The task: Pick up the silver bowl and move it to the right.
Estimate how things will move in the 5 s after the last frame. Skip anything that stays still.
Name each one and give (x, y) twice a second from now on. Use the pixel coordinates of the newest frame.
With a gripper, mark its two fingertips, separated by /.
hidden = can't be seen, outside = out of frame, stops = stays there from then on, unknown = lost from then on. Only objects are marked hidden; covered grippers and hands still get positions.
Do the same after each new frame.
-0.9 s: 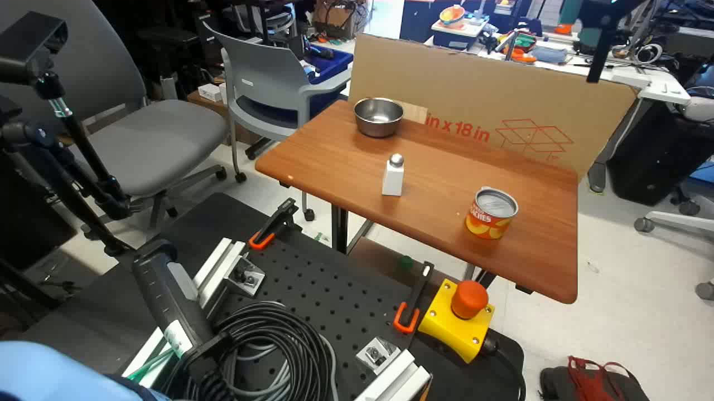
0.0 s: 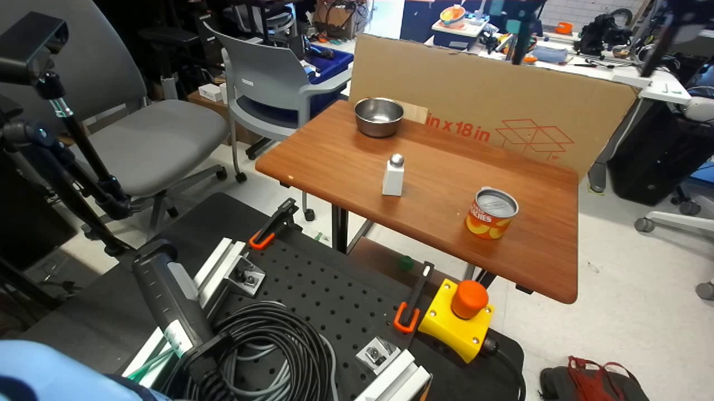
silver metal bowl: (378, 117) (378, 117) (378, 117) (378, 117) (378, 117) (378, 117) (374, 117) (381, 103) (416, 97) (466, 127) (517, 157)
gripper: (647, 74)/(528, 64) (495, 76)/(432, 65) (456, 85)/(407, 76) (432, 96)/(389, 88) (418, 114)/(380, 106) (418, 130)/(384, 123) (401, 126)/(387, 123) (401, 104)/(399, 103) (447, 46)/(445, 46) (533, 95)/(529, 94) (554, 148)/(551, 147)

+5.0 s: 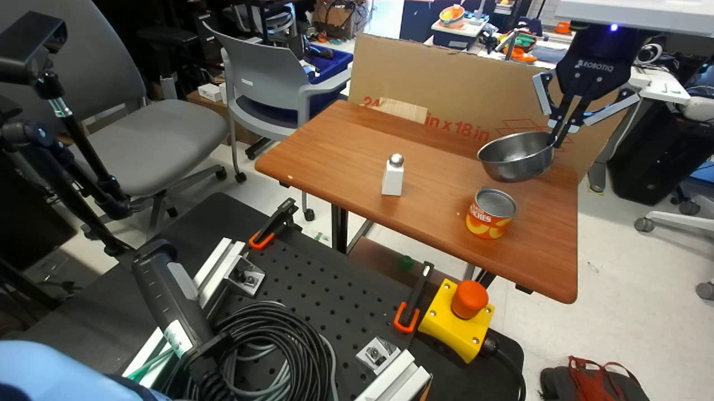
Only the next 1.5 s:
silver metal bowl: (517, 157) (524, 163) (529, 168) (529, 173)
gripper: (554, 148)/(551, 147) (565, 160)/(561, 159) (559, 165)/(556, 164) (572, 159)/(551, 153)

